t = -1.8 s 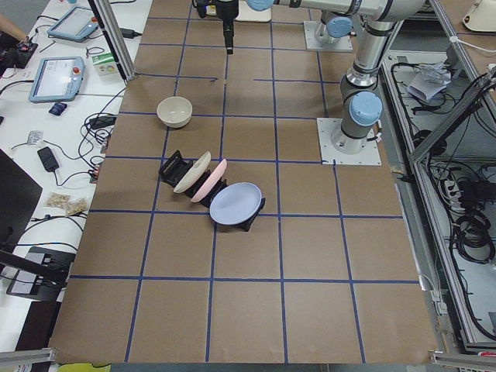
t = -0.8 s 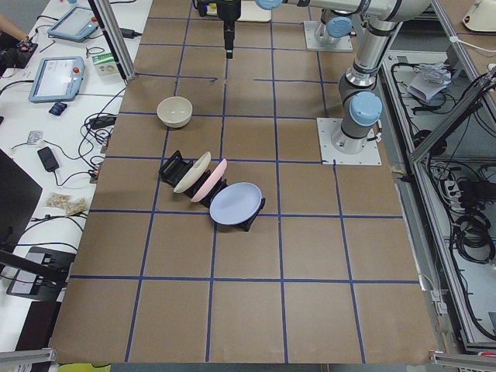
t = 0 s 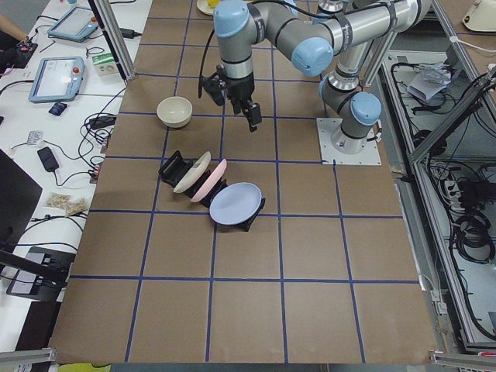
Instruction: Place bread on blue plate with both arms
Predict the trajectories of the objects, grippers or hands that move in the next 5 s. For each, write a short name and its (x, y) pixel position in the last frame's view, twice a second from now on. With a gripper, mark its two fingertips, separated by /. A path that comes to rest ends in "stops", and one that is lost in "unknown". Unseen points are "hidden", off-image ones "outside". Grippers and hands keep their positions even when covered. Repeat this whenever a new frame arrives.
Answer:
blue plate: (236, 203) (236, 203) (236, 203) (236, 203) (236, 203) (236, 203) (236, 203) (238, 201) (241, 199) (253, 180) (257, 146)
right gripper: (253, 131)/(257, 123) (267, 184)/(272, 179) (265, 201)/(270, 195) (260, 213)/(265, 207) (255, 224)/(260, 219) (254, 225)/(259, 221) (254, 224)/(258, 221) (257, 221)/(260, 218) (262, 217)/(265, 214) (274, 198)/(278, 194) (275, 164)/(277, 162)

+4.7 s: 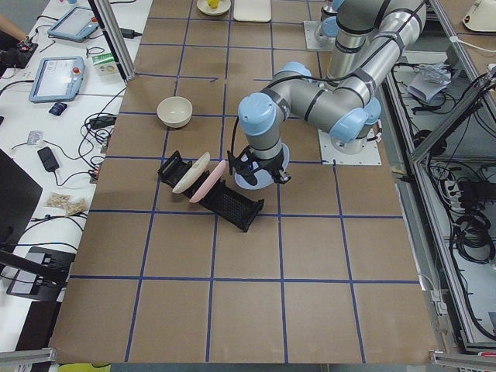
blue plate: (262, 166) (253, 128) (243, 90) (239, 79) (237, 77) (234, 74) stops
yellow ridged bread: hidden hidden (232, 14) (232, 25) (231, 39) (231, 52) (232, 66) (233, 72) stops
right gripper: (283, 184)/(286, 181) (267, 146)/(268, 143) (250, 109)/(251, 106) (245, 97)/(245, 95) (243, 94)/(243, 91) (241, 90)/(241, 88) (238, 92)/(238, 86) (236, 84)/(237, 77) (235, 68)/(236, 62) (234, 53)/(234, 47) (229, 54)/(229, 49)
left gripper: outside outside (229, 16)/(232, 11) (229, 26)/(231, 22) (229, 40)/(231, 35) (229, 55)/(230, 49) (230, 69)/(231, 62) (229, 67)/(230, 60) (227, 55)/(228, 49) (226, 44)/(226, 38) outside

